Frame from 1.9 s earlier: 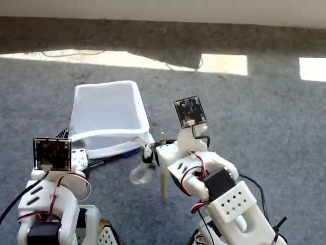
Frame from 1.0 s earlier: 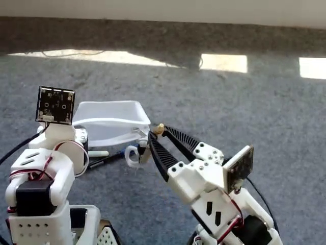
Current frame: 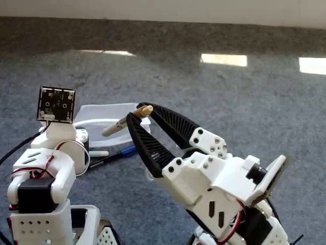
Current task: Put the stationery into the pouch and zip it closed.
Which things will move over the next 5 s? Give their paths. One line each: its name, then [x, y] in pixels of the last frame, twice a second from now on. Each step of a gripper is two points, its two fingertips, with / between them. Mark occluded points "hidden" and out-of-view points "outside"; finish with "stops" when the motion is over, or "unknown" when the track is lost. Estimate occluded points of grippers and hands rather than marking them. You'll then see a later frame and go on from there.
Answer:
white mesh zipper pouch: [110, 126] [110, 126] [110, 126] [96, 125] [82, 124] [71, 124] [68, 124] stops
tan pen: [127, 121] [124, 129] [121, 137] hidden hidden hidden hidden hidden hidden hidden hidden
green and white glue stick: hidden hidden hidden hidden hidden [144, 128] [144, 129] [148, 130] [151, 132] [154, 134] [160, 136]
left gripper: [71, 127]/[75, 129] [71, 127]/[75, 129] [71, 127]/[75, 129] [59, 129]/[64, 130] [48, 130]/[52, 132] [38, 131]/[43, 133] [36, 132]/[41, 133] [31, 133]/[36, 135] [31, 133]/[36, 135] stops
right gripper: [129, 114]/[140, 105] [122, 118]/[136, 104] [115, 122]/[133, 103] [122, 123]/[138, 109] [130, 125]/[143, 115] [136, 127]/[148, 121] [140, 131]/[153, 125] [142, 130]/[153, 125] [144, 129]/[154, 125] [147, 130]/[157, 126] [151, 130]/[161, 126]

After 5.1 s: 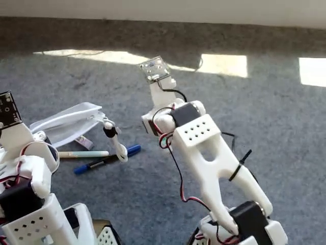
white mesh zipper pouch: [66, 125] [75, 124] [75, 124] [75, 124] [75, 124] [76, 124] [76, 124] [76, 124] [77, 125] [75, 125] [63, 126]
green and white glue stick: [162, 137] [159, 123] [141, 130] [118, 142] [102, 134] [86, 124] [75, 116] [76, 122] [72, 126] [65, 126] [50, 129]
left gripper: [34, 133]/[39, 134] [43, 130]/[47, 132] [43, 130]/[48, 132] [43, 130]/[48, 132] [43, 130]/[48, 132] [44, 130]/[48, 132] [44, 130]/[48, 132] [44, 130]/[48, 132] [44, 130]/[48, 132] [42, 131]/[47, 132] [30, 134]/[35, 135]
right gripper: [152, 129]/[163, 125] [148, 120]/[163, 112] [130, 129]/[144, 119] [106, 141]/[121, 128] [90, 134]/[105, 120] [74, 124]/[89, 110] [63, 115]/[77, 102] [62, 118]/[75, 102] [68, 129]/[80, 111] [83, 126]/[95, 109] [104, 116]/[117, 102]

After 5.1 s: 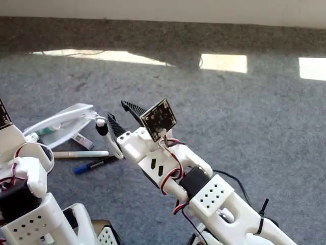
white mesh zipper pouch: [60, 126] [38, 129] [27, 131] stops
green and white glue stick: [47, 130] [24, 137] [12, 142] stops
blue and black marker: [107, 159] [107, 159] [107, 159] [107, 159] [107, 159] [107, 159] [107, 159] [107, 159] [107, 160] [109, 165] [114, 173]
left gripper: [27, 134]/[32, 136] [8, 140]/[12, 142] [0, 145]/[3, 146] stops
right gripper: [108, 113]/[122, 101] [125, 120]/[138, 110] [128, 122]/[142, 114] [127, 128]/[142, 124] [126, 136]/[140, 138] [123, 140]/[136, 146] [120, 143]/[133, 151] [118, 146]/[129, 157] [117, 149]/[127, 158] [121, 150]/[130, 159] [125, 151]/[135, 159]

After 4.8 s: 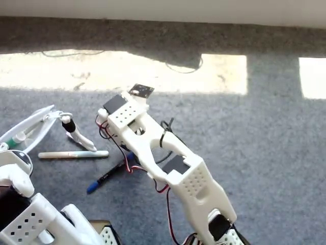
white mesh zipper pouch: [27, 131] [27, 131] [27, 131] [43, 127] [57, 124] [73, 121] [80, 121] [84, 121] [88, 121] stops
green and white glue stick: [12, 142] [12, 142] [12, 142] [29, 134] [43, 128] [59, 125] [66, 125] [71, 125] [74, 125] stops
blue and black marker: [113, 171] [115, 174] [117, 177] [121, 166] [124, 158] [127, 152] [124, 151] [119, 152] [115, 151] [110, 140] [106, 129]
left gripper: [0, 145]/[3, 146] [0, 145]/[3, 146] [0, 145]/[3, 146] [13, 137]/[17, 139] [26, 132]/[30, 133] [41, 127]/[46, 129] [48, 126]/[52, 128] [52, 126]/[57, 127] [56, 125]/[60, 127] stops
right gripper: [126, 151]/[135, 159] [125, 152]/[134, 159] [124, 152]/[134, 159] [124, 141]/[135, 145] [121, 127]/[132, 129] [124, 114]/[136, 115] [123, 124]/[133, 119] [120, 140]/[129, 129] [117, 151]/[125, 134] [112, 139]/[120, 125] [106, 127]/[115, 116]

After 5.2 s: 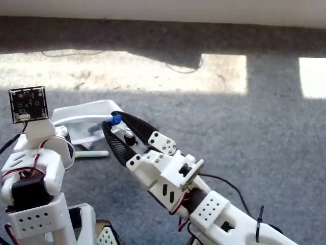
white mesh zipper pouch: [88, 122] [88, 121] [88, 121] [88, 122] [82, 123] [51, 128] [19, 134] [5, 137] stops
blue and black marker: [104, 125] [100, 122] [96, 121] [93, 122] [84, 124] [50, 131] [15, 139] [1, 142] stops
white eraser: [80, 139] [80, 139] [80, 139] [80, 139] [80, 139] [80, 139] [80, 139] [80, 139] [80, 139] [81, 138] [87, 137]
right gripper: [104, 122]/[113, 112] [102, 119]/[112, 110] [99, 119]/[110, 110] [94, 126]/[106, 113] [91, 131]/[104, 117] [96, 134]/[110, 121] [101, 137]/[116, 125] [103, 145]/[117, 134] [84, 147]/[96, 135] [77, 143]/[89, 134] [83, 141]/[94, 132]

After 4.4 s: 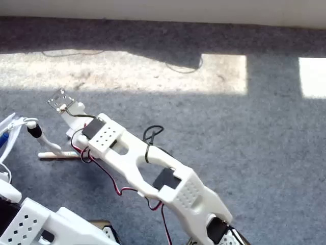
white mesh zipper pouch: [4, 138] [4, 138] [5, 138] [5, 138] [6, 137] [7, 136] [7, 136] [7, 136] [7, 136] [38, 119] [63, 119]
blue and black marker: [1, 141] [1, 142] [1, 143] [1, 144] [1, 142] [2, 142] [2, 142] [2, 142] [2, 142] [34, 122] [57, 120]
white eraser: [80, 139] [86, 137] [92, 135] [97, 133] [105, 128] [114, 137] [115, 141] [112, 143] [116, 140] [120, 137] [127, 128]
left gripper: outside outside outside outside outside outside outside outside outside [7, 131]/[11, 133] [28, 124]/[33, 125]
right gripper: [76, 143]/[88, 134] [82, 141]/[93, 133] [88, 139]/[99, 131] [94, 137]/[104, 130] [101, 131]/[112, 125] [112, 142]/[123, 136] [113, 146]/[125, 140] [110, 146]/[122, 140] [113, 144]/[124, 138] [114, 138]/[125, 132] [120, 129]/[133, 121]

